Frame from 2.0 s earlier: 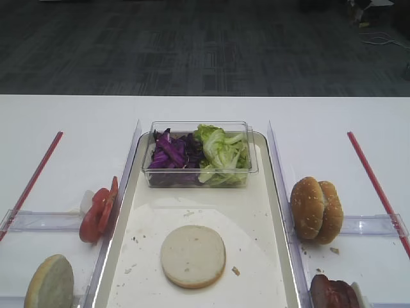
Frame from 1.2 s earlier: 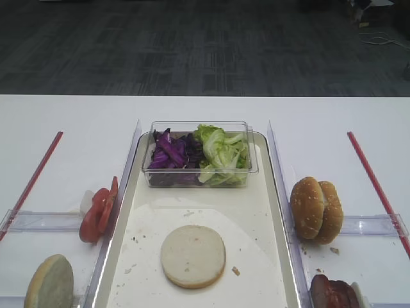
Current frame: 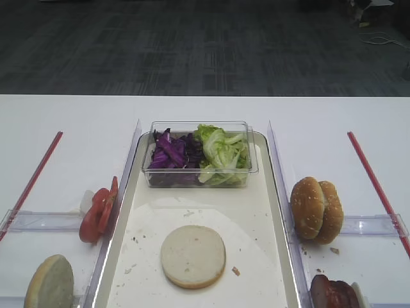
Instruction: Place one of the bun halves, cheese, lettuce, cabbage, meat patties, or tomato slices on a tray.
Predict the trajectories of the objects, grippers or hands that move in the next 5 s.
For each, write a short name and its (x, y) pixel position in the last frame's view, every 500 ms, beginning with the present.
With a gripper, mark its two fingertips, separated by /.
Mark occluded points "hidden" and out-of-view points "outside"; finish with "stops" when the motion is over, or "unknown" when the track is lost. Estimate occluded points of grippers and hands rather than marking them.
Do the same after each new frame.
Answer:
robot's right gripper: outside outside (404, 140)/outside (381, 124)/outside (291, 102)/(336, 103) (207, 121)/(246, 118) (196, 137)/(231, 132) (193, 142)/(226, 137) (196, 149)/(225, 145) (205, 154)/(218, 151) (213, 149)/(217, 149)

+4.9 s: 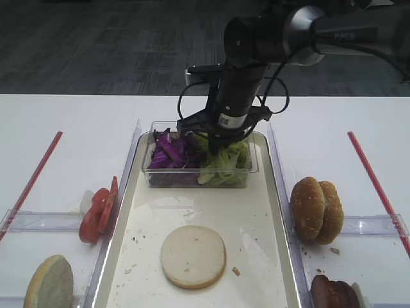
green lettuce leaf: (217, 151) (220, 142) (221, 129) (224, 131) (227, 136) (228, 140) (216, 133) (198, 186) (189, 223) (192, 232) (196, 237)
robot's right gripper: (213, 151)/(217, 150) (219, 141)/(223, 140) (221, 130)/(225, 129) (223, 130)/(227, 129) (224, 131)/(228, 130) (230, 143)/(234, 142) (216, 138)/(220, 138) (197, 189)/(202, 188) (192, 229)/(197, 227) (179, 234)/(184, 232) (183, 244)/(188, 242)

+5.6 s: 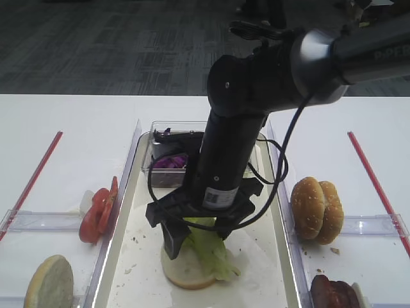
robot's right gripper: (173, 252)/(211, 238) (179, 230)/(218, 215) (169, 166)/(208, 154) (165, 137)/(204, 128) (236, 105)/(270, 101) (328, 89)/(363, 88) (346, 85)/(382, 85) (384, 113)/outside outside outside outside

